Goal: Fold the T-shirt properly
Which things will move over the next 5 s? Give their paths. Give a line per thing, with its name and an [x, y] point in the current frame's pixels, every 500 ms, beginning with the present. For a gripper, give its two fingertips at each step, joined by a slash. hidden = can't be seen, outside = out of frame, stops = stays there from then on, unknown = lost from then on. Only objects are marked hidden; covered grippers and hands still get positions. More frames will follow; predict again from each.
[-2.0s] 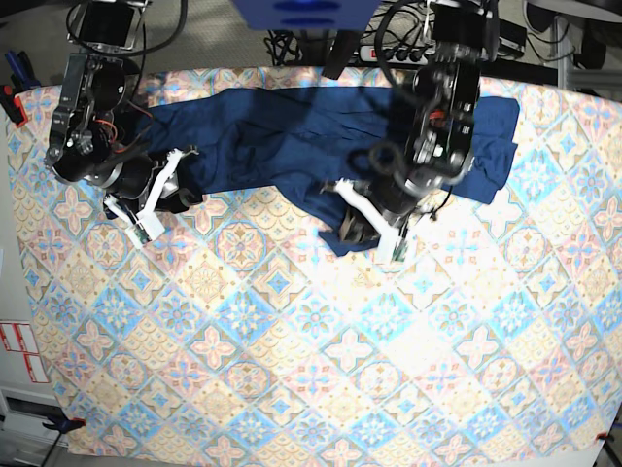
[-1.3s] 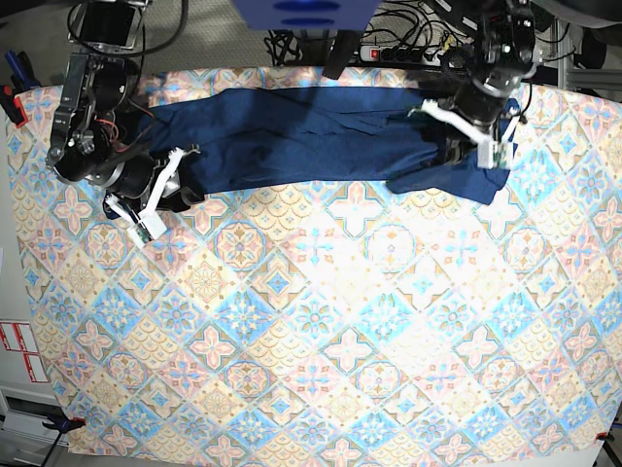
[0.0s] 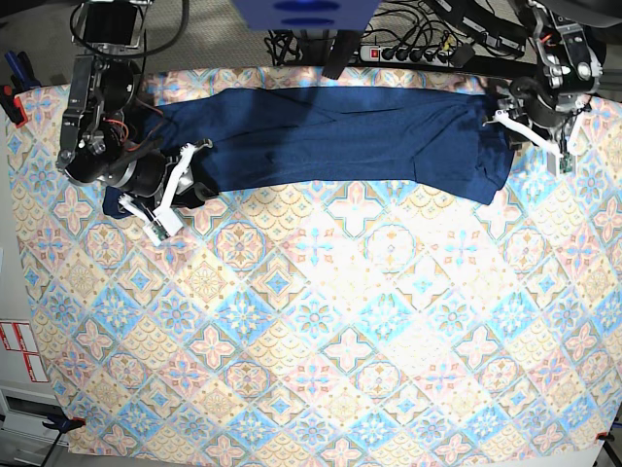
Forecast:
navy blue T-shirt: [311, 140] [311, 140] [311, 140] [311, 140] [313, 140] [315, 141] [324, 146] [313, 147] [289, 146] [273, 145] [280, 145]
robot's left gripper: [525, 135]/[504, 138] [534, 134]/[514, 130] [531, 134]/[512, 132] [512, 141]/[494, 138] [487, 133]/[469, 131] [474, 137]/[472, 136] [514, 168]/[512, 168] [496, 173]/[493, 172] [400, 163]/[397, 162] [359, 162]/[357, 161] [381, 156]/[363, 146]
robot's right gripper: [211, 181]/[200, 188] [210, 180]/[199, 187] [210, 180]/[200, 187] [210, 180]/[200, 187] [210, 180]/[199, 187] [209, 181]/[198, 188] [210, 180]/[199, 187] [209, 177]/[198, 184] [181, 185]/[170, 191] [155, 190]/[144, 196] [155, 198]/[143, 204]

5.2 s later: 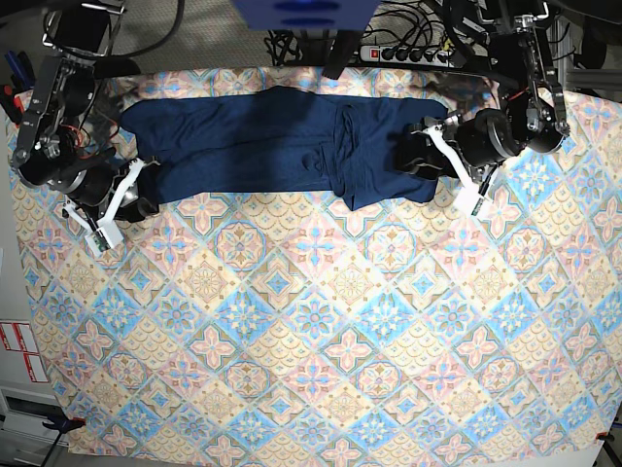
navy blue T-shirt: [287, 146] [287, 146] [287, 146] [287, 146] [290, 145] [296, 145] [302, 145] [296, 161] [291, 172] [309, 167] [327, 160]
robot's left gripper: [413, 165]/[394, 156] [425, 153]/[405, 145] [431, 157]/[410, 149] [431, 157]/[411, 149] [431, 162]/[411, 153] [431, 162]/[411, 154] [428, 171]/[412, 164] [438, 180]/[432, 179] [437, 184]/[437, 184] [438, 184]/[437, 183] [463, 180]/[463, 180]
robot's right gripper: [155, 197]/[143, 202] [146, 187]/[135, 193] [155, 140]/[139, 147] [158, 137]/[142, 142] [185, 145]/[170, 148] [200, 137]/[187, 140] [200, 140]/[198, 141] [179, 188]/[178, 188] [158, 228]/[156, 228] [259, 191]/[257, 193] [327, 167]/[326, 170]

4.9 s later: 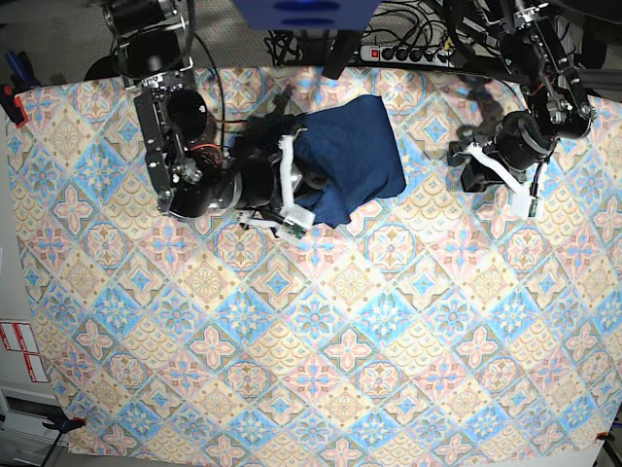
robot's left gripper: [461, 181]/[460, 181] [461, 176]/[460, 176] [461, 177]/[460, 177] [461, 177]/[460, 177] [460, 177]/[460, 177] [460, 177]/[459, 177] [462, 166]/[461, 166] [462, 167]/[461, 167] [462, 173]/[461, 173] [458, 171]/[457, 171] [363, 171]/[362, 170]
robot's right gripper: [314, 168]/[312, 171] [352, 161]/[351, 164] [358, 162]/[354, 177] [277, 196]/[275, 199] [323, 132]/[322, 136] [346, 155]/[346, 159] [312, 201]/[310, 205] [346, 180]/[344, 183] [377, 161]/[376, 164] [394, 207]/[392, 210] [299, 189]/[297, 192]

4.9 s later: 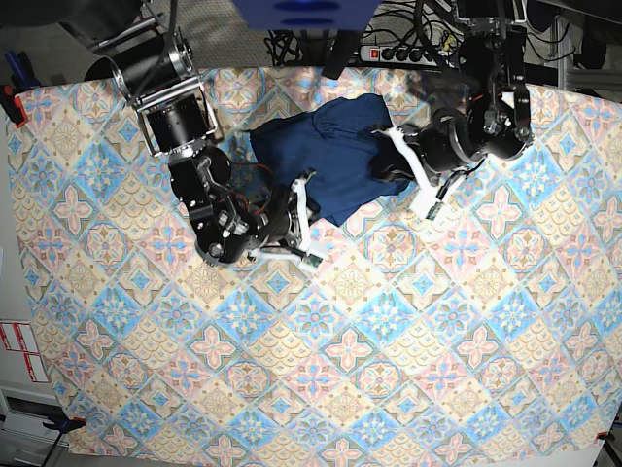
navy blue T-shirt: [331, 159] [335, 158] [342, 151] [342, 152] [342, 153] [333, 160] [322, 168] [317, 175] [321, 178] [310, 183] [298, 193]
robot's left gripper: [374, 165]/[374, 164] [355, 135]/[354, 135] [393, 97]/[392, 96] [386, 106]/[386, 105] [362, 105]/[361, 104] [385, 132]/[384, 132] [373, 181]/[372, 180] [356, 216]/[356, 215] [410, 133]/[409, 133] [388, 171]/[387, 171] [333, 221]/[333, 221]
robot's right gripper: [305, 199]/[303, 202] [297, 195]/[295, 198] [297, 196]/[295, 199] [306, 210]/[304, 213] [323, 212]/[321, 215] [261, 207]/[259, 210] [233, 197]/[231, 200] [221, 198]/[219, 200] [244, 204]/[242, 207] [238, 179]/[236, 182] [223, 171]/[221, 173]

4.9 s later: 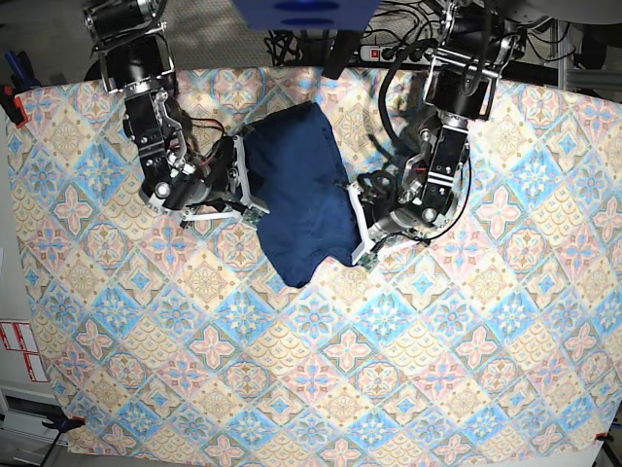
navy blue T-shirt: [299, 193] [295, 196] [292, 198] [285, 202] [248, 223] [185, 246] [171, 250] [160, 253] stops
robot's left gripper: [344, 210]/[343, 210] [365, 225]/[364, 224] [452, 184]/[451, 184] [449, 187]/[448, 187] [448, 187]/[448, 187] [452, 192]/[451, 192] [452, 192]/[451, 192] [453, 167]/[452, 167] [448, 91]/[447, 91] [481, 24]/[480, 24] outside
robot's right gripper: [231, 171]/[229, 174] [252, 183]/[250, 186] [333, 180]/[331, 183] [329, 159]/[327, 161] [274, 193]/[272, 194] [211, 217]/[209, 219] [185, 238]/[183, 239] [160, 202]/[160, 202] [94, 100]/[93, 100] [95, 11]/[94, 11] outside

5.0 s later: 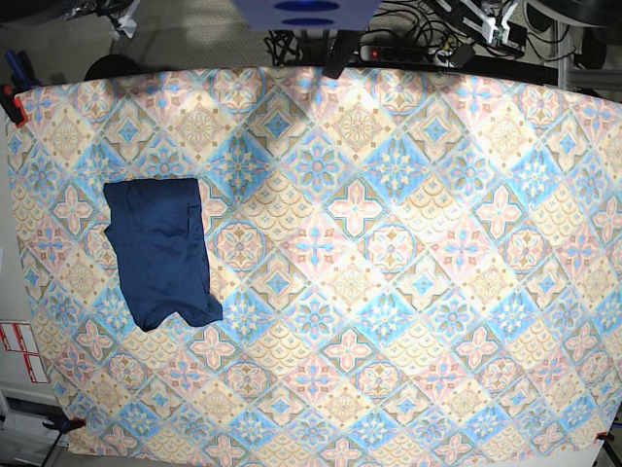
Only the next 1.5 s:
robot's left gripper: outside outside [389, 5]/[388, 5] [386, 20]/[386, 20]
robot's right gripper: outside outside outside [219, 5]/[219, 5]

